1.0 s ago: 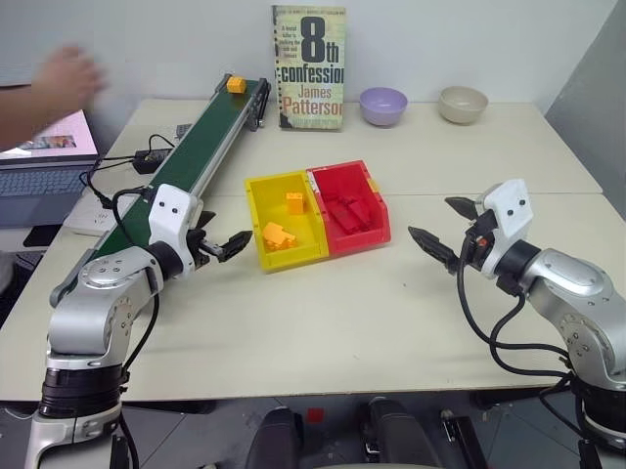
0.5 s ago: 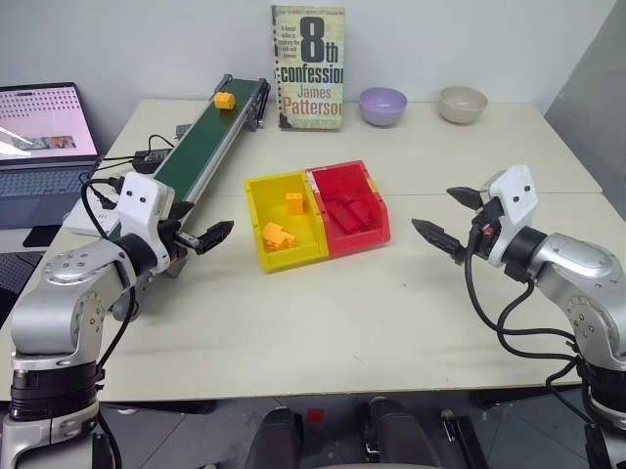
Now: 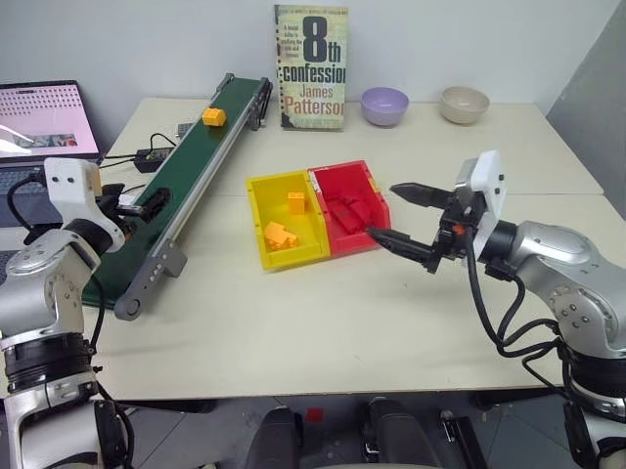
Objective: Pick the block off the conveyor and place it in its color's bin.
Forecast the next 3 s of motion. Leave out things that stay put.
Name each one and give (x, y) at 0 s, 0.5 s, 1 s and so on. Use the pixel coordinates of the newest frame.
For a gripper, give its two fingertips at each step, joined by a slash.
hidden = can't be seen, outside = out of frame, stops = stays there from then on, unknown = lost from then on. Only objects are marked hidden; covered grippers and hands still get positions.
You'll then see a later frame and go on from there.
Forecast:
yellow toy block: (214, 117) (198, 138) (180, 161) (160, 189) (140, 219) (154, 206) (289, 191)
left gripper: (124, 185)/(168, 191) (120, 183)/(162, 189) (124, 185)/(166, 192) (129, 190)/(164, 196) (139, 199)/(159, 202) (152, 188)/(173, 191) (304, 177)/(316, 191)
right gripper: (389, 189)/(366, 230) (385, 198)/(364, 241) (376, 202)/(357, 251) (373, 201)/(355, 253) (373, 193)/(354, 245) (379, 192)/(360, 242) (387, 231)/(365, 283)

